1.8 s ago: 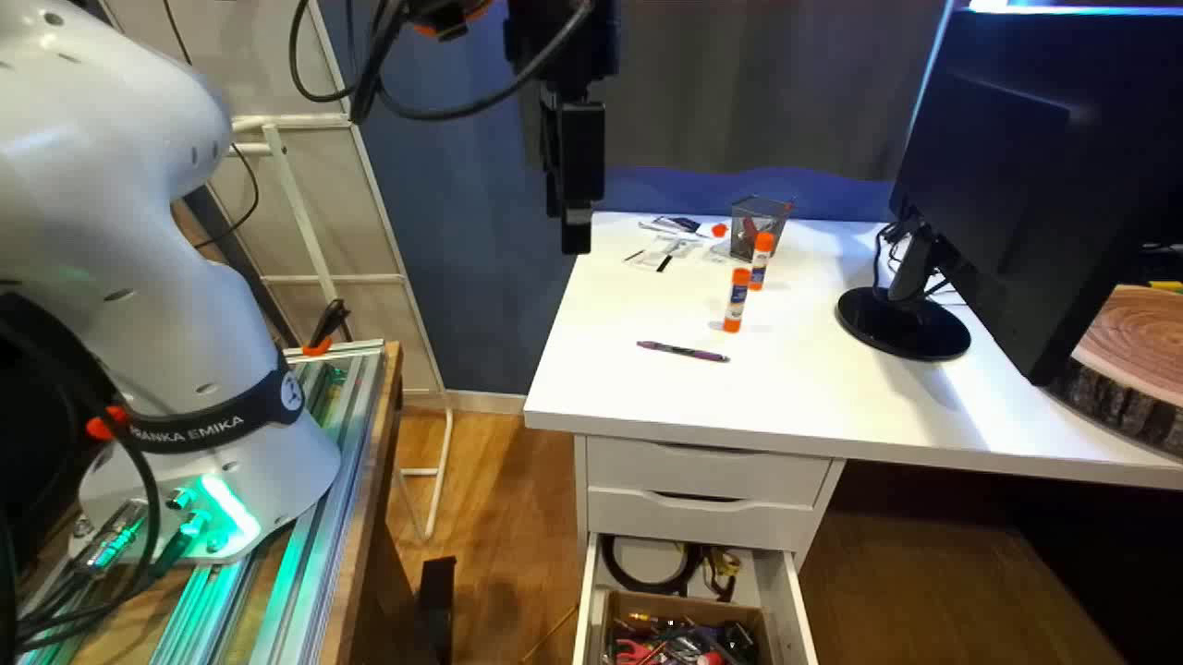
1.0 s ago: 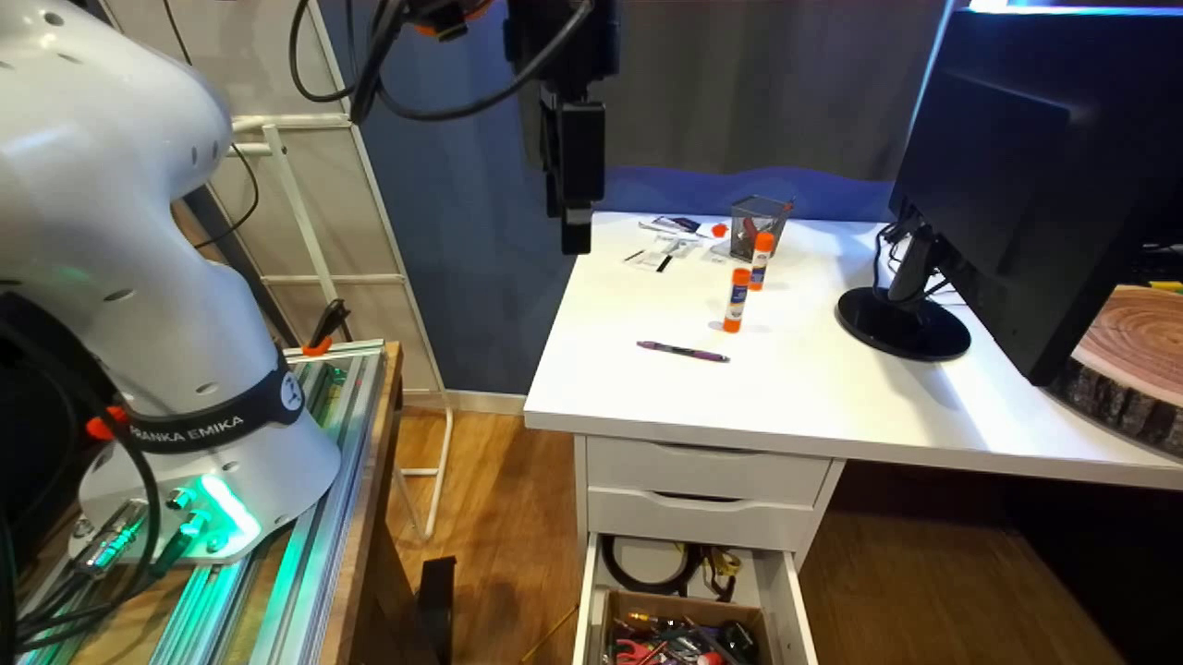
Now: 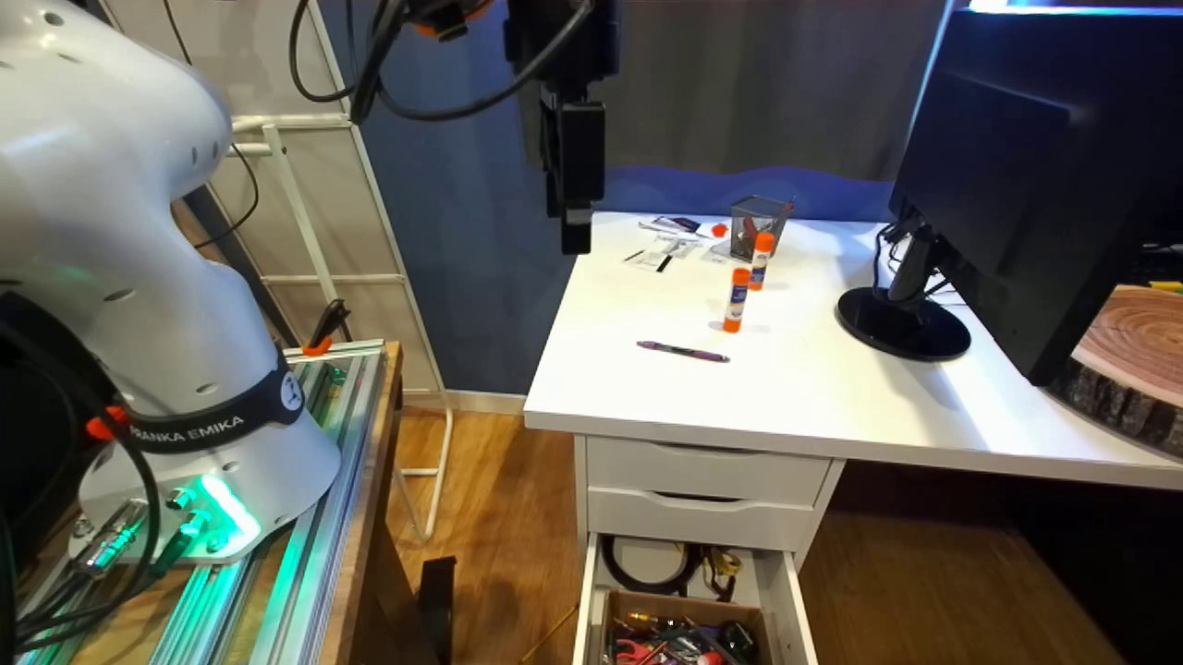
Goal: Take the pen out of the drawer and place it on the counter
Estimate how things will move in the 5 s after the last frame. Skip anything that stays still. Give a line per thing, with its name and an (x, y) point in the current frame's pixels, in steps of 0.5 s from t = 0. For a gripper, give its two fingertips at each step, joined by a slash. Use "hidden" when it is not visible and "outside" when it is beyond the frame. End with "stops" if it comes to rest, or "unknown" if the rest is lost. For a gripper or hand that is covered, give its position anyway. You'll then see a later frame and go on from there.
gripper: (580, 251)/(564, 218) (635, 293)/(617, 250) (682, 460)/(671, 391) (679, 568)/(670, 496) (683, 593)/(672, 521) (679, 596)/(668, 524) outside/(616, 589) outside/(636, 637) outside/(652, 646) outside/(653, 643) outside/(662, 660)

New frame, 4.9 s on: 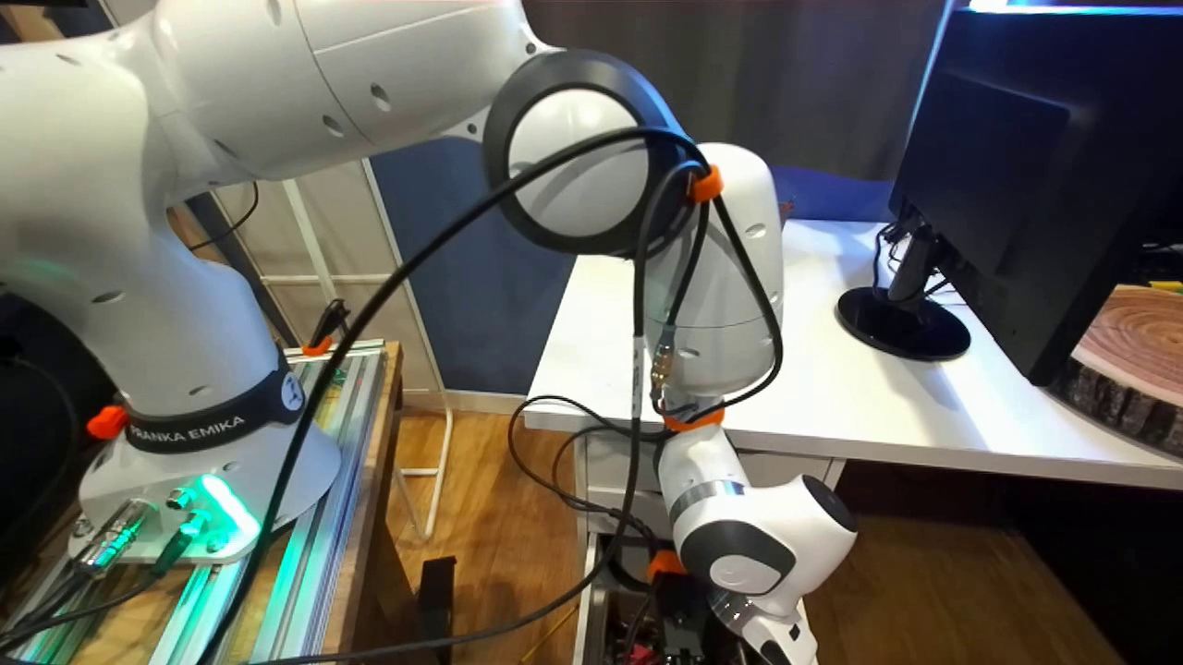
black pen: hidden hidden hidden hidden hidden hidden hidden hidden (664, 573) (675, 510) (683, 497)
gripper: outside/(660, 655) outside outside outside outside outside outside/(632, 661) (643, 644)/(640, 638) (666, 575)/(663, 569) (661, 523)/(659, 517) (662, 512)/(659, 506)

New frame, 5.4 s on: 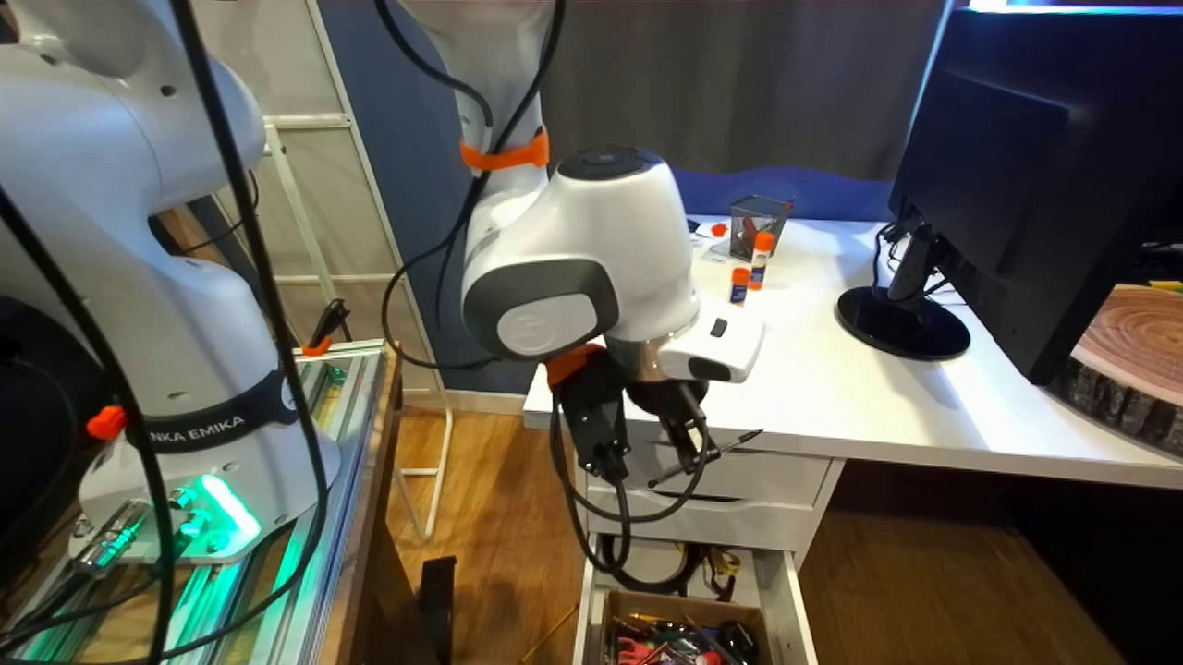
black pen: (706, 458) (705, 383) (670, 329) (674, 319) (677, 337) (672, 348) (671, 346) (672, 343) (676, 346) (677, 357) (674, 362)
gripper: (691, 468)/(688, 463) (714, 400)/(711, 396) (650, 334)/(649, 330) (663, 323)/(663, 318) (665, 341)/(665, 337) (658, 350)/(659, 346) (648, 353)/(650, 348) (657, 344)/(658, 340) (663, 347)/(665, 343) (667, 358)/(668, 354) (660, 365)/(663, 352)

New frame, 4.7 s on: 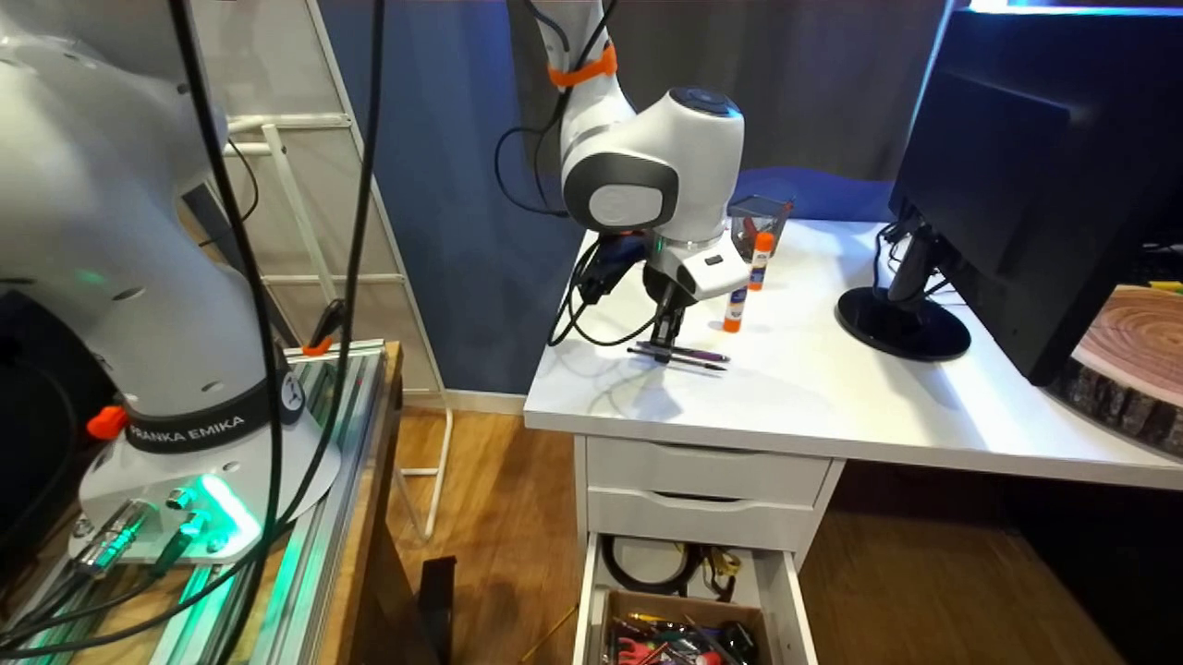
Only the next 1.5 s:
gripper: (664, 360)/(665, 356) (662, 365)/(666, 344) (646, 327)/(646, 288) (616, 295)/(610, 261)

